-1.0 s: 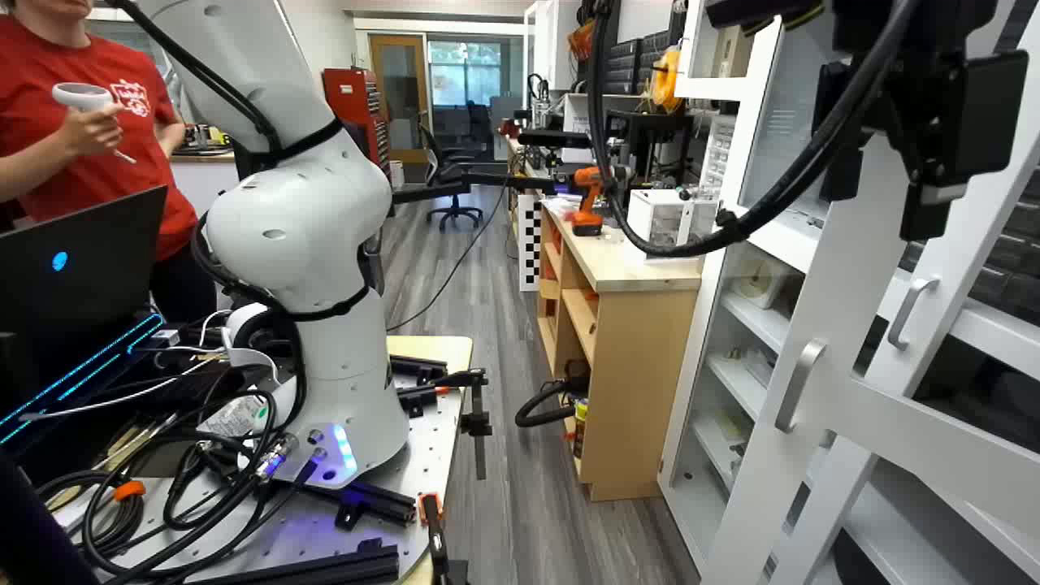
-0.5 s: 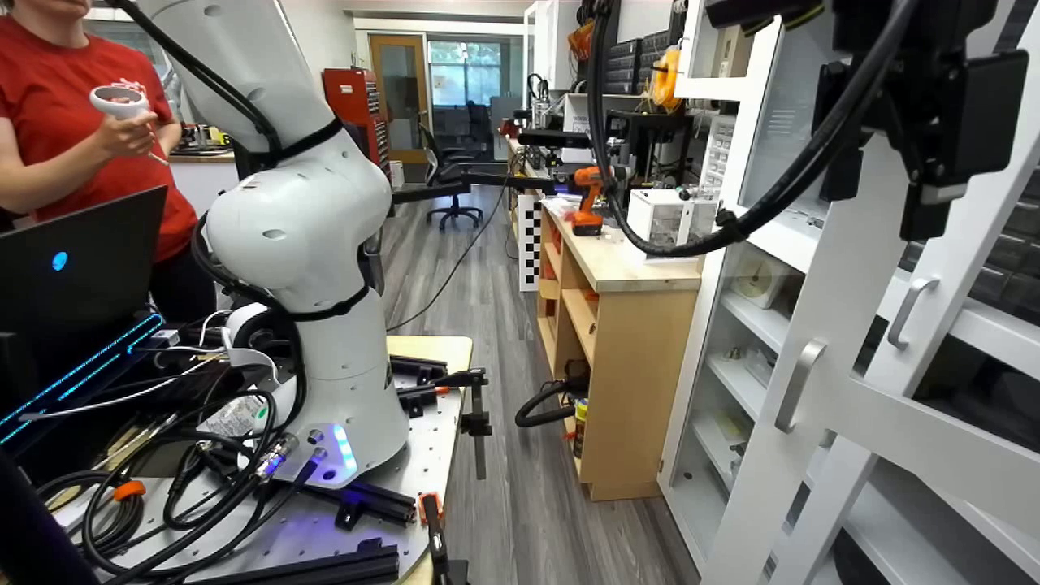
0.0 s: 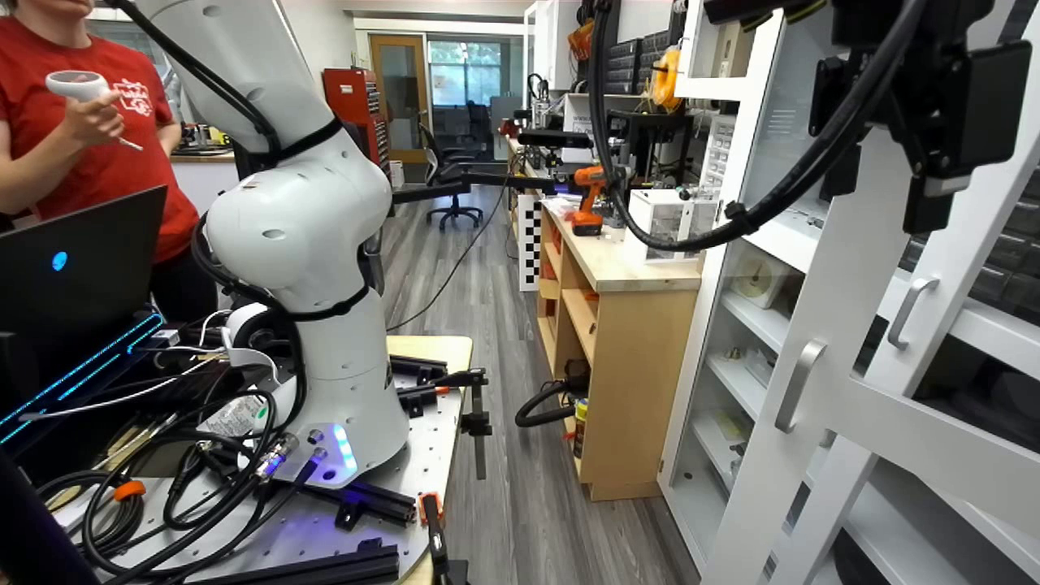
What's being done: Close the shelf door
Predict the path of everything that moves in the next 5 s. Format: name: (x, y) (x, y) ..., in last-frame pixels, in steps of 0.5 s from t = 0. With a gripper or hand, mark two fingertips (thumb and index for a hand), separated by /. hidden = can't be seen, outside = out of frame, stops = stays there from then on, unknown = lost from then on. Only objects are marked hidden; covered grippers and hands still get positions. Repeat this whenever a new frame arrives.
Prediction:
human hand: (115, 94)/(123, 119) (98, 110)/(107, 131) (123, 128)/(128, 150) (129, 129)/(134, 151) (143, 60)/(146, 81) (152, 75)/(158, 95) (161, 89)/(169, 109) (162, 99)/(172, 118) (169, 114)/(177, 133) stops
gripper: (919, 228)/(841, 194) (947, 196)/(846, 160) (885, 263)/(795, 209) (858, 292)/(764, 240) (855, 309)/(761, 257) (852, 317)/(759, 265) (854, 342)/(759, 290) (854, 354)/(759, 303) (859, 375)/(761, 326) (840, 396)/(749, 346) (817, 395)/(753, 358)

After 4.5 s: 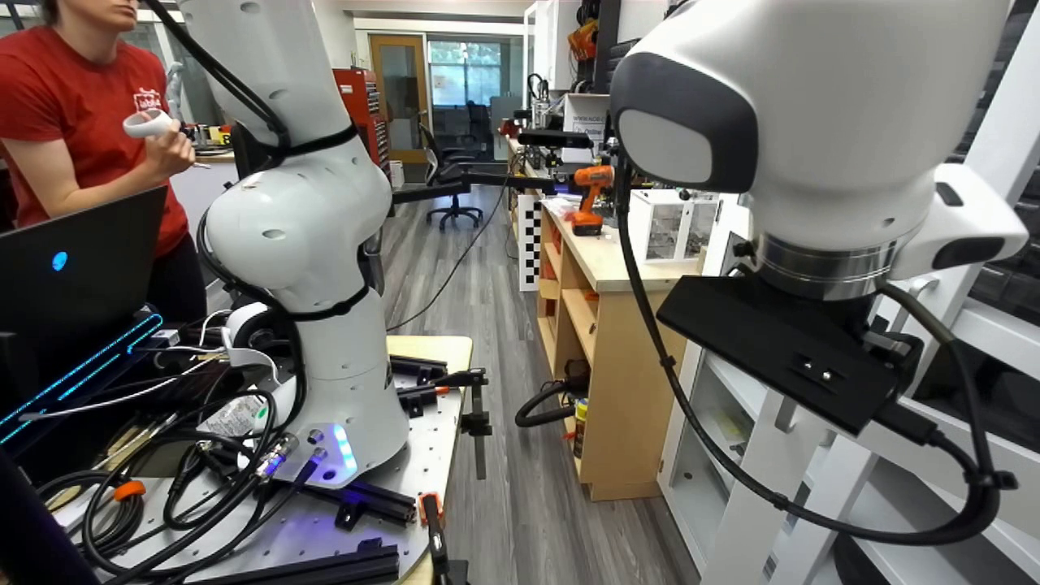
white glass-panelled cabinet door: (913, 367) (913, 367) (913, 367) (913, 367) (918, 370) (929, 380) (943, 396) (956, 414) (966, 431) stops
human hand: (176, 122)/(187, 140) (172, 118)/(184, 135) (169, 114)/(181, 130) (184, 112)/(197, 128) (216, 111)/(229, 126) (232, 111)/(245, 125) outside outside outside outside outside
gripper: (839, 396)/(749, 346) (815, 394)/(754, 359) (801, 387)/(782, 376) (800, 386)/(785, 378) (811, 377)/(796, 370) (835, 361)/(820, 355) (874, 344)/(860, 339) (918, 334)/(904, 329) (960, 329)/(945, 325) (960, 329)/(946, 325) (960, 332)/(935, 325)

